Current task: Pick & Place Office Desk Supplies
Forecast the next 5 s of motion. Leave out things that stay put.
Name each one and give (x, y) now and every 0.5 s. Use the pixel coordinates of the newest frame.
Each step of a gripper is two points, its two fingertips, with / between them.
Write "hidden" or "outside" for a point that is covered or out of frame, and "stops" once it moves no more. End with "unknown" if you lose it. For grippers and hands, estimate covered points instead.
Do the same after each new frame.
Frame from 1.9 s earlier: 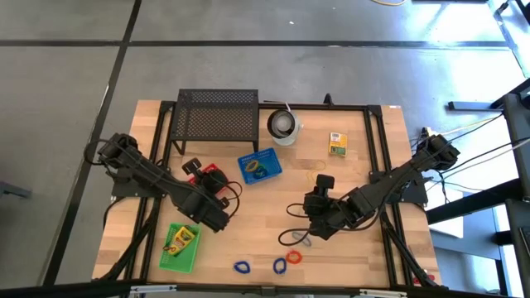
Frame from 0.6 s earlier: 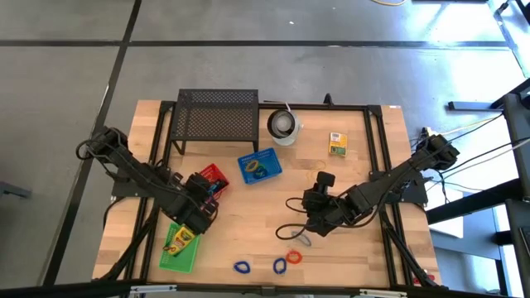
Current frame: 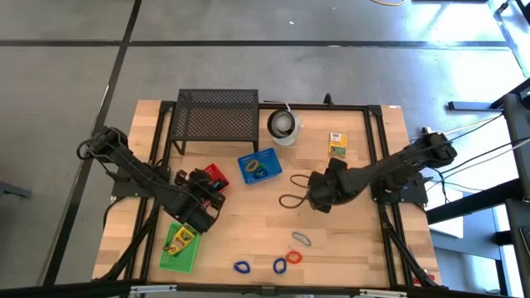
robot's left gripper: (209, 178)/(215, 182) (230, 183)/(236, 188) (238, 187)/(242, 193) (238, 188)/(242, 193) (238, 188)/(243, 193) (240, 190)/(244, 196) (262, 215)/(263, 222) (275, 219)/(275, 231) (281, 219)/(281, 232) (283, 222)/(283, 222) (282, 217)/(282, 217)
robot's right gripper: (321, 188)/(325, 178) (311, 187)/(318, 180) (304, 183)/(312, 178) (307, 182)/(311, 179) (308, 181)/(308, 181) (293, 191)/(293, 191) (284, 215)/(284, 215) (283, 226)/(283, 225) (281, 226)/(281, 226) (281, 226)/(281, 226) (285, 229)/(284, 222)

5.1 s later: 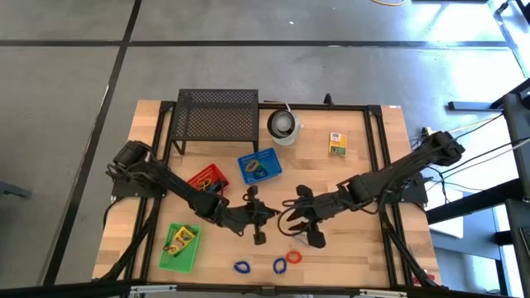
yellow rubber band: (281, 214) hidden (214, 180) (207, 180) (202, 181) hidden hidden hidden hidden hidden hidden
robot's left gripper: (280, 213)/(280, 213) (246, 180)/(246, 180) (215, 171)/(216, 171) (200, 179)/(200, 179) (190, 174)/(190, 174) (187, 170)/(187, 170) (205, 183)/(206, 184) (203, 186)/(207, 189) (207, 182)/(212, 187) (221, 189)/(226, 194) (225, 189)/(230, 195)
robot's right gripper: (288, 229)/(287, 221) (295, 232)/(293, 224) (296, 233)/(295, 224) (295, 231)/(294, 223) (295, 230)/(294, 222) (295, 230)/(294, 221) (295, 230)/(294, 221) (295, 230)/(294, 222) (303, 244)/(302, 236) (306, 247)/(303, 240) (302, 243)/(299, 231)

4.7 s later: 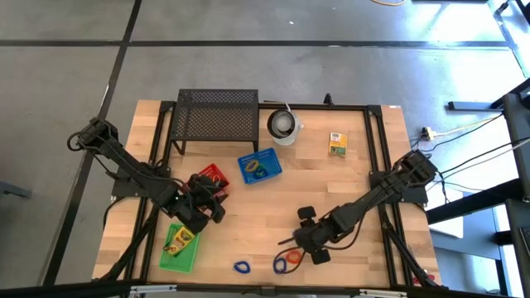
robot's left gripper: (224, 189)/(228, 195) (225, 189)/(230, 195) (225, 189)/(230, 195) (226, 187)/(230, 193) (227, 183)/(232, 189) (245, 194)/(249, 203) (266, 207)/(268, 222) (277, 221)/(275, 236) (277, 227)/(277, 232) (279, 224)/(279, 224) (253, 192)/(253, 192)
robot's right gripper: (304, 244)/(301, 235) (303, 240)/(300, 227) (300, 241)/(298, 230) (298, 237)/(298, 235) (299, 232)/(299, 231) (285, 222)/(285, 222) (275, 225)/(275, 224) (266, 230)/(266, 229) (266, 230)/(266, 229) (268, 229)/(266, 220) (294, 224)/(293, 208)

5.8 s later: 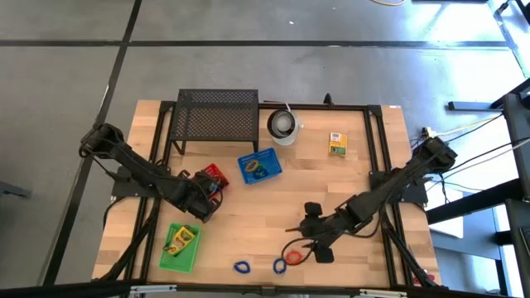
red hair tie: (294, 257) (294, 257) (294, 257) (294, 256) (295, 255) (290, 243) (283, 223) (277, 207) (278, 206) (280, 206) (279, 198)
robot's left gripper: (208, 188)/(208, 188) (206, 188)/(209, 190) (215, 187)/(219, 192) (233, 197)/(236, 202) (242, 197)/(244, 203) (245, 197)/(247, 203) (265, 209)/(267, 220) (278, 197)/(282, 209) (280, 204)/(280, 205) (280, 204)/(280, 205) (278, 199)/(279, 200)
robot's right gripper: (303, 246)/(300, 232) (305, 259)/(300, 245) (296, 255)/(290, 242) (294, 254)/(288, 242) (294, 250)/(293, 249) (296, 238)/(296, 237) (284, 211)/(284, 209) (282, 205)/(282, 203) (282, 205)/(282, 204) (286, 213)/(284, 204) (301, 226)/(298, 209)

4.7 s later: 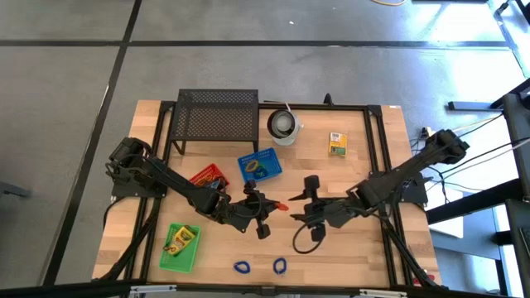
red hair tie: (281, 206) (277, 193) hidden hidden hidden hidden hidden (258, 175) stops
blue hair tie: (280, 266) (280, 266) (280, 266) (280, 266) (280, 266) (280, 266) (280, 266) (280, 265) (280, 260) (281, 256) (283, 248)
robot's left gripper: (280, 204)/(280, 205) (276, 190)/(276, 191) (260, 164)/(261, 165) (255, 167)/(256, 168) (255, 170)/(257, 173) (260, 169)/(263, 174) (257, 219)/(258, 225) (248, 240)/(248, 247) (247, 240)/(247, 247) (249, 237)/(249, 244) (250, 232)/(251, 239)
robot's right gripper: (290, 215)/(289, 200) (305, 232)/(303, 215) (303, 235)/(301, 220) (301, 232)/(300, 219) (301, 232)/(300, 219) (293, 244)/(291, 230) (285, 260)/(280, 248) (281, 267)/(274, 256) (281, 254)/(274, 244) (280, 252)/(278, 249) (284, 245)/(283, 243)

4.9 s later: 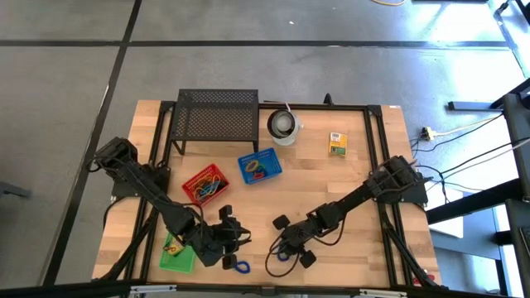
blue hair tie: (283, 254) (283, 223) (283, 200) (285, 205) (283, 202) (284, 203) (284, 204) (267, 176) (258, 159) hidden (256, 169)
robot's left gripper: (250, 233)/(251, 240) (256, 222)/(257, 230) (273, 220)/(273, 227) (277, 207)/(278, 214) (284, 198)/(285, 205) (283, 198)/(284, 199) (283, 198)/(283, 199) (275, 180)/(275, 181) (256, 160)/(257, 161) (254, 165)/(256, 167) (257, 164)/(260, 170)
robot's right gripper: (282, 248)/(281, 247) (280, 222)/(279, 220) (283, 197)/(283, 195) (284, 203)/(284, 200) (284, 201)/(284, 199) (285, 204)/(285, 201) (289, 214)/(287, 203) (306, 214)/(305, 198) (304, 209)/(304, 195) stops

